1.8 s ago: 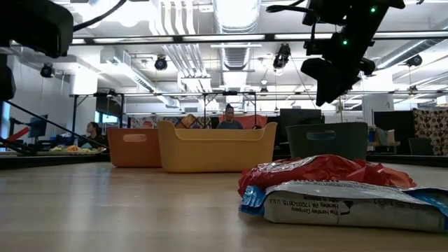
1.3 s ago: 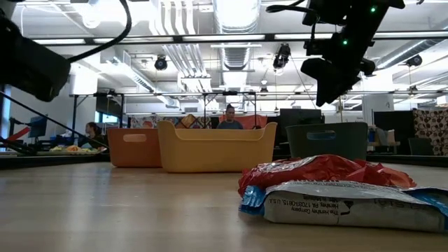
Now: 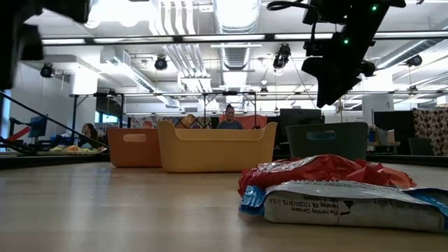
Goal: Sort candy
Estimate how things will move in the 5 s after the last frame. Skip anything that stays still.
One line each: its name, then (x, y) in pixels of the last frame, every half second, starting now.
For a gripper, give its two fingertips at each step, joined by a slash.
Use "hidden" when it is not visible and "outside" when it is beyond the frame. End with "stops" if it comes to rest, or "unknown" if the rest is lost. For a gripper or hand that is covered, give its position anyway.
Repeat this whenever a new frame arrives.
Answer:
small red candy bar: hidden hidden hidden hidden hidden hidden hidden hidden hidden (100, 56) (147, 55)
robot's left gripper: (5, 86)/(4, 84) outside outside outside outside outside outside outside outside (132, 52)/(132, 52) (161, 49)/(161, 49)

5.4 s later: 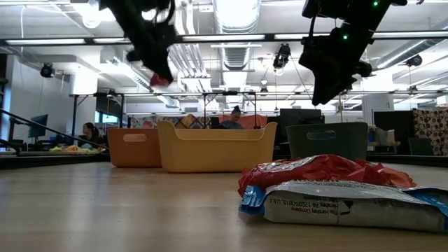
robot's left gripper: (169, 80)/(169, 80) (153, 134)/(153, 134) (156, 141)/(157, 141) (151, 135)/(158, 136) (172, 82)/(177, 79) (170, 43)/(171, 36) (168, 39)/(167, 29) (172, 59)/(172, 52) (178, 72)/(178, 66) (178, 76)/(179, 70) (178, 77)/(179, 72)
robot's right gripper: (316, 104)/(323, 103) (316, 103)/(322, 103) (316, 103)/(322, 103) (317, 106)/(324, 106) (329, 103)/(334, 108) (328, 68)/(329, 77) (316, 104)/(309, 110) (305, 165)/(302, 161) (298, 162)/(298, 161) (290, 131)/(290, 131) (286, 95)/(286, 95)

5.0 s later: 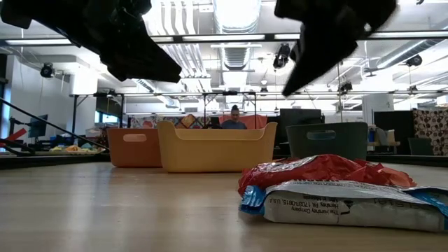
orange candy packet: hidden hidden (276, 167) (262, 148) (238, 117) (214, 85) (205, 83) (205, 101) (208, 118) (218, 135) (227, 136)
robot's left gripper: (178, 77)/(179, 72) (178, 77)/(179, 72) (178, 77)/(179, 71) (178, 77)/(179, 71) (165, 55)/(165, 46) (153, 40)/(152, 31) (151, 37)/(150, 27) (152, 21)/(151, 10) (147, 27)/(145, 17) (132, 48)/(131, 37) (111, 56)/(106, 42)
robot's right gripper: (286, 95)/(286, 95) (298, 152)/(294, 148) (299, 177)/(296, 172) (297, 166)/(297, 166) (251, 94)/(251, 94) (225, 86)/(225, 86) (213, 82)/(214, 82) (214, 97)/(214, 97) (222, 125)/(222, 125) (226, 130)/(227, 129) (232, 124)/(233, 122)

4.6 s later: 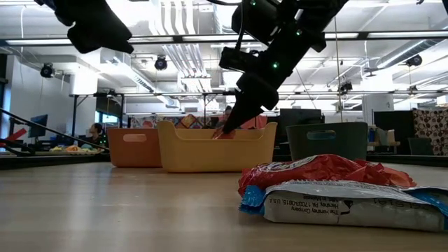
orange candy packet: (221, 139) (231, 135) (239, 128) (218, 119) (234, 122) hidden hidden hidden hidden hidden hidden
robot's left gripper: (131, 49)/(129, 38) (106, 57)/(101, 43) (102, 59)/(97, 44) (102, 60)/(97, 45) (109, 61)/(106, 48) (79, 68)/(69, 51) outside outside outside outside outside
robot's right gripper: (226, 130)/(227, 128) (238, 123)/(239, 121) (251, 116)/(250, 114) (224, 103)/(231, 105) (213, 96)/(222, 100) (221, 66)/(224, 75) (267, 57)/(261, 69) (284, 53)/(275, 66) (283, 53)/(274, 66) (284, 54)/(275, 66) (288, 54)/(278, 67)

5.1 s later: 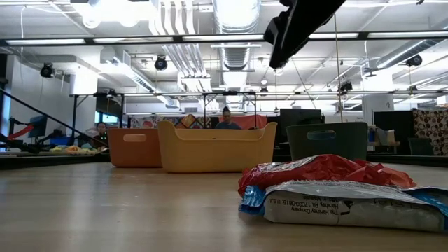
dark grey candy bar: hidden hidden (179, 40) (191, 43) (204, 46) (238, 69) (288, 106) hidden hidden hidden hidden
robot's left gripper: outside (123, 29)/(122, 29) (183, 41)/(186, 41) (197, 42)/(200, 42) (199, 42)/(205, 42) (185, 53)/(191, 55) (168, 69)/(168, 70) (159, 34)/(156, 28) (159, 30)/(156, 25) (159, 31)/(156, 25) (161, 48)/(159, 43)
robot's right gripper: (285, 53)/(275, 66) (198, 25)/(202, 36) (201, 16)/(208, 26) (202, 18)/(208, 26) (205, 22)/(206, 23) (257, 67)/(257, 66) (303, 100)/(304, 100) (299, 122)/(300, 122) (299, 125)/(303, 125) (299, 117)/(305, 118) (291, 84)/(295, 89)

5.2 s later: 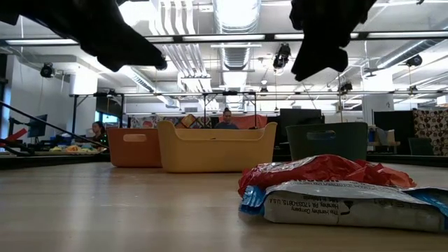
robot's left gripper: (162, 61)/(160, 56) (162, 70)/(161, 66) (162, 71)/(160, 67) (162, 71)/(161, 67) (163, 71)/(161, 67) (163, 71)/(161, 67) (163, 71)/(161, 67) (162, 70)/(161, 66) (161, 73)/(159, 69) stops
robot's right gripper: (294, 73)/(297, 79) (367, 80)/(366, 87) outside outside outside outside outside (431, 67)/(431, 67) outside outside outside

